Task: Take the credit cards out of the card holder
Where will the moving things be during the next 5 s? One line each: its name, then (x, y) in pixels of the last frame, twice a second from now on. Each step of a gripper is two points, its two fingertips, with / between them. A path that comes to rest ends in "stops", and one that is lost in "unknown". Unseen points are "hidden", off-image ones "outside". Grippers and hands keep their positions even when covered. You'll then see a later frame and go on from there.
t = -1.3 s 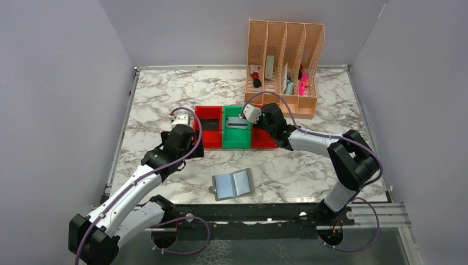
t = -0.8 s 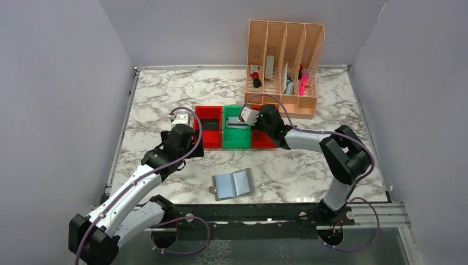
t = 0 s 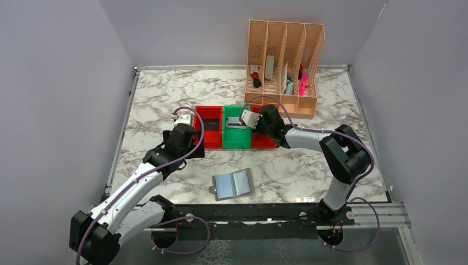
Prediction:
grey card holder with blue sleeves: (233, 184) (233, 184) (233, 184) (233, 184) (233, 184) (232, 184) (227, 183) (232, 181) (239, 179) stops
robot's left gripper: (179, 147)/(200, 147) (179, 147)/(201, 147) (179, 148)/(201, 148) (179, 148)/(201, 148) (179, 148)/(201, 148) (170, 143)/(193, 139) (170, 143)/(193, 140) (171, 144)/(193, 140) (175, 140)/(197, 139) (140, 101)/(164, 94) (127, 105)/(153, 95)
robot's right gripper: (263, 121)/(263, 121) (262, 120)/(262, 120) (264, 120)/(264, 119) (264, 123)/(266, 119) (250, 122)/(254, 119) (227, 180)/(230, 179) (222, 181)/(224, 180) (228, 177)/(231, 176) (237, 159)/(247, 156) (295, 91)/(308, 92) (298, 83)/(316, 82)

